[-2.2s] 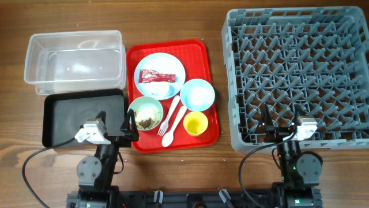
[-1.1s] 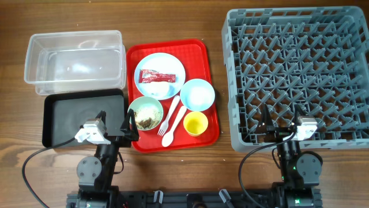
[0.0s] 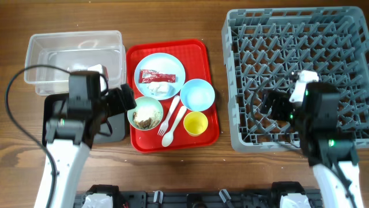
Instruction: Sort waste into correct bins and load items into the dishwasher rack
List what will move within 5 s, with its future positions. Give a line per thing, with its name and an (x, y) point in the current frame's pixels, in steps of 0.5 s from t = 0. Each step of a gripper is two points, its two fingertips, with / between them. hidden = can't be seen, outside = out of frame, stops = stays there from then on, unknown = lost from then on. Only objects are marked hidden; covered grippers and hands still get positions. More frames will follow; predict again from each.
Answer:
crumpled white napkin: (159, 88) (159, 88) hidden (105, 70) stops
red wrapper: (157, 76) (157, 76) (157, 76) (157, 76) (157, 76) (133, 57) (108, 43) (99, 62) stops
green bowl: (145, 113) (145, 113) (145, 113) (145, 113) (145, 113) (145, 113) (145, 113) (145, 113) (145, 113) (131, 112) (107, 107)
rice and food scraps: (146, 118) (146, 118) (146, 118) (146, 118) (146, 118) (146, 118) (146, 118) (146, 118) (146, 118) hidden (102, 118)
robot's left gripper: (103, 101)/(132, 92) (141, 71)/(166, 74) (158, 81)/(158, 81) (93, 55)/(115, 51) (154, 69)/(173, 81) (162, 77)/(162, 77) (91, 54)/(100, 51) (149, 93)/(162, 93) (167, 115)/(167, 115) (141, 105)/(141, 105) (113, 100)/(113, 100)

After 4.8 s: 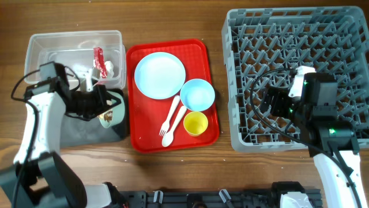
green bowl: (111, 110) (100, 103) (100, 99) (113, 94) (141, 106) (150, 112) stops
rice and food scraps: (107, 114) (95, 123) (98, 121) stops
yellow cup: (195, 124) (195, 124) (195, 124) (195, 124) (195, 124) (195, 124) (195, 124) (201, 68) (214, 80) (214, 73) (246, 85)
robot's left gripper: (121, 101)/(121, 101) (96, 93)/(96, 93) (93, 89)/(93, 89) (105, 88)/(105, 88) (159, 106)/(159, 106) (163, 105)/(175, 105) (187, 123)/(187, 123) (192, 71)/(192, 71) (205, 82)/(205, 82) (196, 83)/(204, 80) (128, 85)/(149, 80)
robot's right gripper: (263, 91)/(293, 96) (263, 91)/(293, 96) (263, 91)/(293, 96) (263, 91)/(293, 96) (263, 92)/(293, 96) (263, 92)/(293, 97) (263, 92)/(293, 97) (225, 94)/(240, 81) (219, 94)/(218, 79) (217, 83)/(222, 73) (283, 93)/(303, 99)

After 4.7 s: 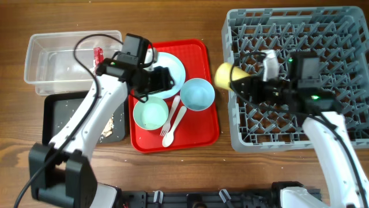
green bowl: (150, 113) (150, 113) (150, 113) (150, 113) (150, 113) (150, 113) (150, 113) (150, 113) (150, 113) (150, 113) (155, 105)
yellow cup: (232, 77) (259, 91) (284, 104) (285, 103) hidden hidden hidden (285, 103) stops
light blue bowl: (197, 95) (197, 95) (197, 95) (197, 95) (197, 94) (207, 82) (245, 43) (273, 15) hidden hidden (243, 47)
robot's left gripper: (158, 88)/(175, 83) (127, 85)/(148, 80) (127, 85)/(148, 80) (112, 102)/(137, 92) (96, 104)/(124, 89) (96, 104)/(124, 89) (96, 103)/(124, 88) (96, 103)/(124, 88) (96, 103)/(124, 88) (72, 115)/(98, 95) (63, 121)/(86, 97)
robot's right gripper: (232, 84)/(245, 82) (290, 100)/(310, 108) (281, 98)/(309, 109) (245, 65)/(270, 65) (207, 89)/(219, 88) (220, 70)/(220, 70) (303, 5)/(303, 5) (277, 18)/(277, 18) (255, 45)/(265, 40) (185, 74)/(202, 68) (165, 113)/(170, 112)

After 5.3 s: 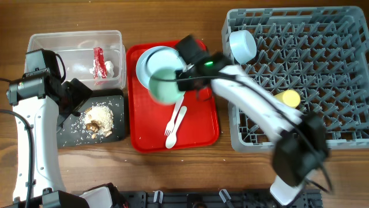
green bowl: (167, 86) hidden (301, 26) (302, 23) (296, 27) hidden (271, 44) stops
white plastic spoon: (176, 128) (176, 128) (176, 128) (176, 128) (176, 128) (176, 128) (176, 128) (177, 127) (189, 120) (236, 94) hidden
robot's right gripper: (184, 82)/(185, 82) (331, 5)/(332, 5) (305, 27)/(306, 27) (309, 22)/(310, 22) (298, 28)/(300, 28) (266, 38)/(288, 35) (167, 118)/(188, 117) (174, 129)/(186, 132) (184, 127)/(185, 128) (248, 89)/(249, 89) (231, 80)/(247, 79)

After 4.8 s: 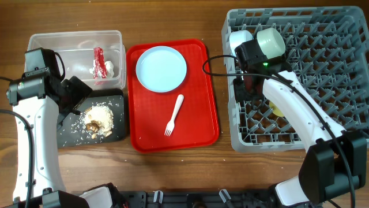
white plastic fork: (174, 116) (174, 116) (178, 117) (234, 88) (244, 92) hidden hidden hidden (244, 93) stops
light blue plate: (161, 69) (161, 69) (161, 69) (161, 69) (161, 69) (161, 69) (168, 75) (216, 73) (271, 58) hidden (268, 76)
robot's left gripper: (62, 118)/(85, 95) (62, 118)/(85, 95) (62, 119)/(85, 95) (62, 119)/(85, 95) (62, 119)/(85, 95) (62, 119)/(85, 95) (62, 119)/(85, 95) (62, 120)/(85, 96) (62, 119)/(85, 95) (64, 119)/(86, 95) (112, 104)/(142, 96)
robot's right gripper: (241, 94)/(255, 92) (166, 99)/(184, 95) (178, 120)/(179, 120) (234, 88)/(235, 88) (245, 86)/(258, 84) (174, 67)/(192, 61) (184, 81)/(191, 81) (234, 60)/(234, 60) (309, 73)/(309, 73) (265, 71)/(292, 75) (231, 84)/(260, 82)

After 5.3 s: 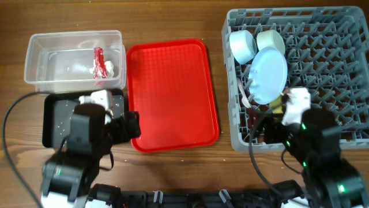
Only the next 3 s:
robot's left gripper: (108, 119)/(138, 113) (105, 121)/(135, 116) (105, 122)/(135, 117) (105, 122)/(135, 117) (105, 122)/(135, 117) (98, 110)/(127, 109) (102, 109)/(133, 112)
robot's right gripper: (250, 109)/(282, 107) (258, 108)/(291, 107) (269, 101)/(303, 99) (259, 107)/(289, 104) stops

